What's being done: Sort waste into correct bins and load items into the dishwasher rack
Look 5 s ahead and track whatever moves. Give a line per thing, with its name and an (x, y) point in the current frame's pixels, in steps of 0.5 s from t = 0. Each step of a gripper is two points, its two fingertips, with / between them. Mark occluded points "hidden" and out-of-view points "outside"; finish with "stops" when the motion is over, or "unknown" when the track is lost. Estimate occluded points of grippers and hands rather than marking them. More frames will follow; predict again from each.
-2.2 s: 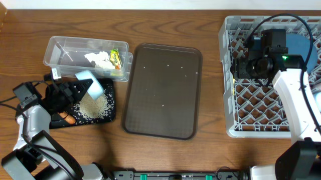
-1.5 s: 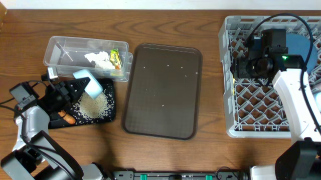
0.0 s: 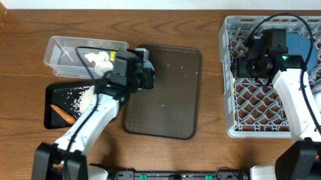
small light blue bowl: (142, 73) (127, 75) (91, 78) (81, 81) (81, 81) (93, 76) (132, 72) (158, 72) (169, 73) (175, 71) (180, 68)
left gripper: (146, 78)/(148, 81) (137, 71)/(135, 75) (95, 71)/(93, 74) (83, 74)/(81, 77) (82, 73)/(80, 76) (94, 71)/(92, 74) (139, 70)/(138, 73) (163, 76)/(166, 79) (164, 78)/(171, 82) (125, 71)/(148, 79) (114, 76)/(138, 82)
right gripper: (234, 69)/(261, 69) (234, 69)/(261, 69) (234, 69)/(261, 69) (234, 69)/(261, 69) (234, 69)/(261, 69) (234, 68)/(261, 68) (234, 67)/(261, 67) (234, 67)/(261, 67) (232, 65)/(259, 64) (220, 56)/(246, 54) (209, 58)/(225, 57)

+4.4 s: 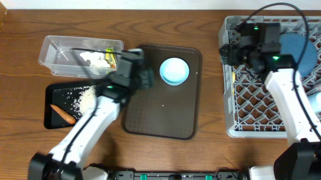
small light blue bowl: (175, 71) (179, 68) (183, 65) (205, 49) (256, 33) (284, 44) (272, 48) (261, 55) (253, 59) stops
left gripper: (127, 70)/(149, 78) (117, 75)/(140, 81) (106, 80)/(131, 85) (99, 83)/(125, 87) stops
right gripper: (223, 55)/(250, 53) (211, 58)/(230, 56) (200, 60)/(209, 60) (210, 50)/(214, 50) (261, 35)/(263, 37) (296, 41)/(294, 44) (283, 44)/(282, 48) (272, 51)/(271, 55) (250, 58)/(253, 59) (218, 63)/(234, 59) (194, 66)/(220, 59)

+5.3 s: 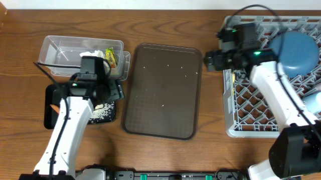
left gripper: (92, 87)/(120, 90) (83, 98)/(115, 98) (80, 116)/(111, 114) (80, 116)/(111, 114) (80, 116)/(111, 114) (80, 116)/(111, 114) (80, 116)/(111, 114) (80, 116)/(111, 114) (80, 116)/(111, 114) (80, 116)/(111, 114) (81, 114)/(112, 113)
right gripper: (207, 62)/(233, 57) (241, 68)/(268, 70) (245, 89)/(272, 93) (245, 93)/(272, 97) (244, 94)/(272, 97) (241, 97)/(270, 99) (238, 100)/(269, 101) (236, 103)/(268, 102) stops

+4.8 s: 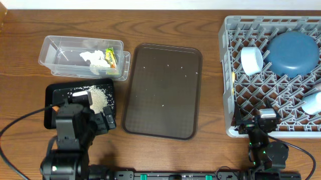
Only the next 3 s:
left gripper: (80, 118)/(111, 116) (82, 108)/(112, 109) (83, 103)/(112, 105) stops

